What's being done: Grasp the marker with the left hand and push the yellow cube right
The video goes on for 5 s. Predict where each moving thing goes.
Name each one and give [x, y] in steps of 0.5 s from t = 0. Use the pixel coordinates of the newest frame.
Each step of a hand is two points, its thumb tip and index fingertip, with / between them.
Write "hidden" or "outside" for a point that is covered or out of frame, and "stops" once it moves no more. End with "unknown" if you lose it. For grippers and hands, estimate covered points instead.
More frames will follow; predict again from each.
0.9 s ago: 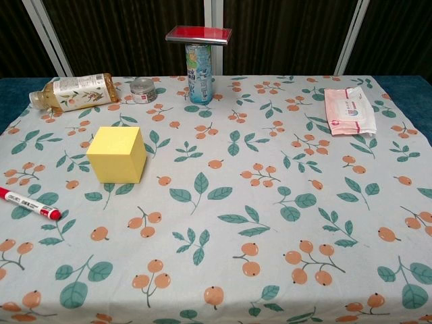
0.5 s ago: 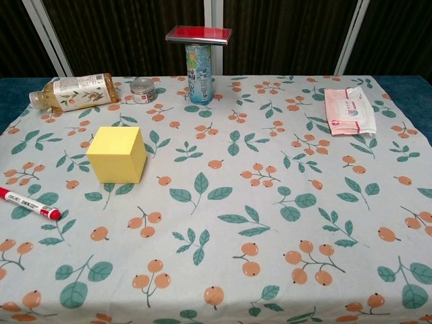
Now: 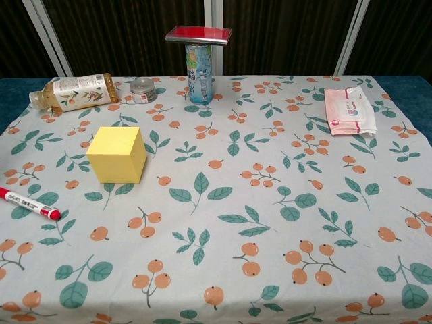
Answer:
red and white marker: [25, 202] [25, 202] [25, 202] [25, 202] [25, 202] [25, 203] [28, 199] [11, 176] [24, 157] [61, 153] [96, 154]
yellow cube: [117, 155] [117, 155] [117, 155] [117, 155] [117, 155] [117, 155] [117, 155] [117, 155] [117, 155] [121, 155] [148, 156]
left robot hand: outside outside [0, 200]/[19, 178] [3, 206]/[23, 186] [12, 205]/[30, 192] [16, 206]/[25, 196] [16, 204]/[23, 193] [3, 182]/[4, 170] [16, 163]/[20, 151] [51, 159]/[57, 148] [85, 160]/[91, 148]

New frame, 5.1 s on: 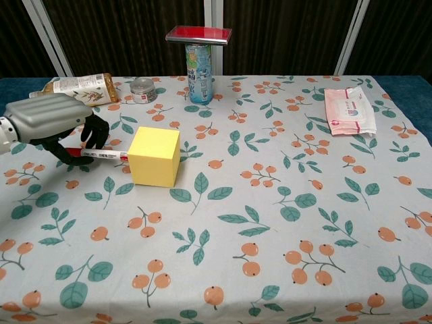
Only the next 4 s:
red and white marker: [103, 154] [125, 157] [129, 161] [153, 165] [189, 164] [182, 159] [129, 152] [121, 156] [121, 156]
yellow cube: [155, 157] [182, 160] [195, 162] [209, 163] [250, 163] [268, 164] [263, 166] stops
left robot hand: [92, 160]/[98, 148] [115, 163]/[119, 152] [120, 165]/[125, 155] [143, 171]/[148, 160] [179, 170]/[184, 158] [172, 165]/[177, 154] [113, 155]/[121, 141] [77, 147]/[102, 119] outside

